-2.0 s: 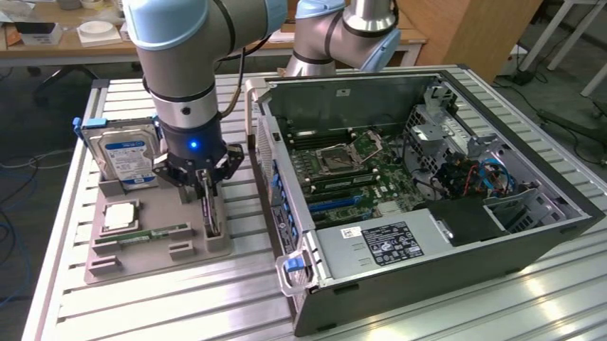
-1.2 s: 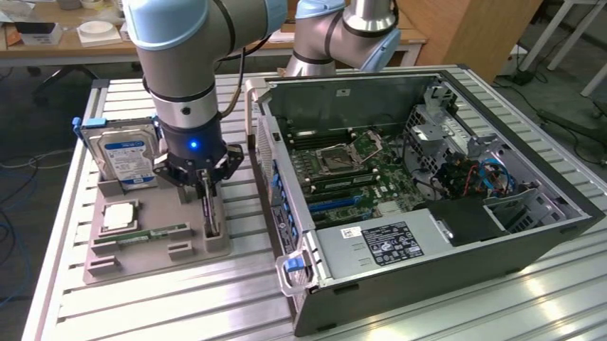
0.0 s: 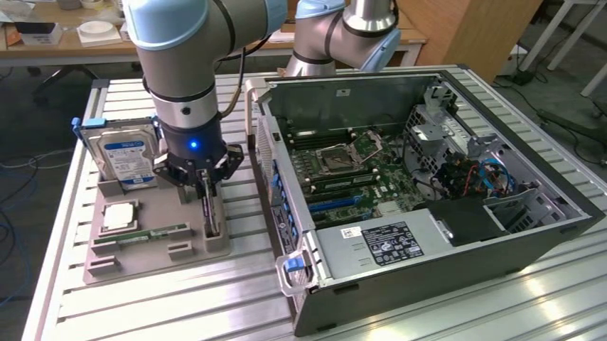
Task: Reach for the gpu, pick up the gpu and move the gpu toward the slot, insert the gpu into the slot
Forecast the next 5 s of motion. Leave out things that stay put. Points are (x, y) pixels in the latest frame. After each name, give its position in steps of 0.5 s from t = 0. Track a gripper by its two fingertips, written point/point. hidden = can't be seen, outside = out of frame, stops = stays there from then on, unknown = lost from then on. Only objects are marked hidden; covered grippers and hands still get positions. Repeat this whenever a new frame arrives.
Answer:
graphics card: (208, 201) (208, 200) (207, 197) (206, 191) (205, 185) (204, 180) (202, 175) (201, 170) (199, 161) (198, 152) (196, 144)
black two-finger gripper: (200, 198)/(213, 195) (200, 197)/(213, 194) (200, 194)/(213, 191) (198, 189)/(212, 186) (197, 183)/(211, 181) (196, 178)/(210, 175) (195, 173)/(209, 170) (193, 168)/(208, 165) (192, 159)/(207, 156) (190, 150)/(205, 148) (188, 141)/(204, 139)

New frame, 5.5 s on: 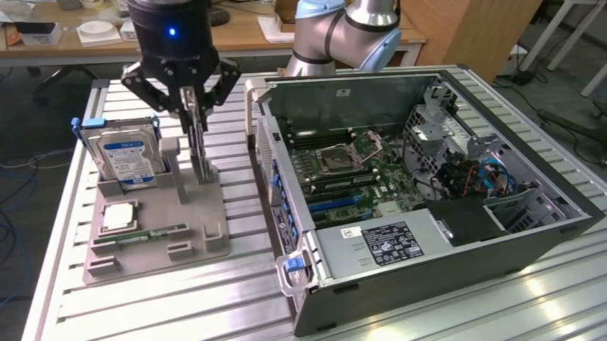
graphics card: (194, 135) (192, 121) (190, 107) (190, 95) (203, 90) (215, 87) (226, 90) (240, 90) (259, 90) (277, 90) (295, 91)
black two-finger gripper: (187, 133)/(203, 131) (184, 119)/(201, 117) (181, 106)/(199, 104) (182, 95)/(200, 92) (194, 91)/(212, 89) (206, 88)/(224, 87) (215, 92)/(233, 90) (230, 91)/(247, 90) (247, 91)/(264, 90) (265, 92)/(281, 90) (283, 92)/(298, 90)

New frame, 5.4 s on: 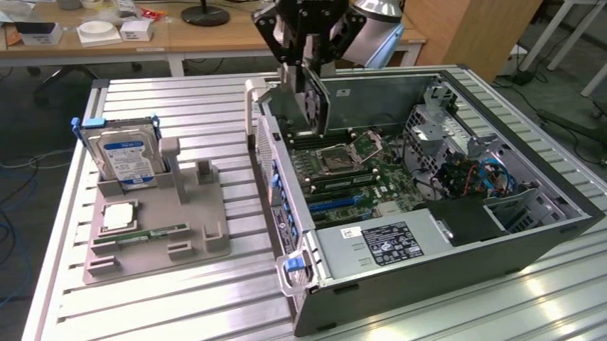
graphics card: (309, 91) (320, 92) (332, 94) (343, 95) (354, 97) (363, 97) (373, 97) (382, 98) (391, 98) (394, 99) (396, 99)
black two-finger gripper: (297, 93)/(312, 90) (309, 94)/(323, 91) (320, 95)/(335, 92) (332, 96)/(346, 93) (343, 97)/(357, 94) (353, 97)/(366, 93) (364, 97)/(376, 93) (374, 97)/(386, 93) (382, 97)/(394, 93) (385, 97)/(397, 93) (386, 98)/(399, 94)

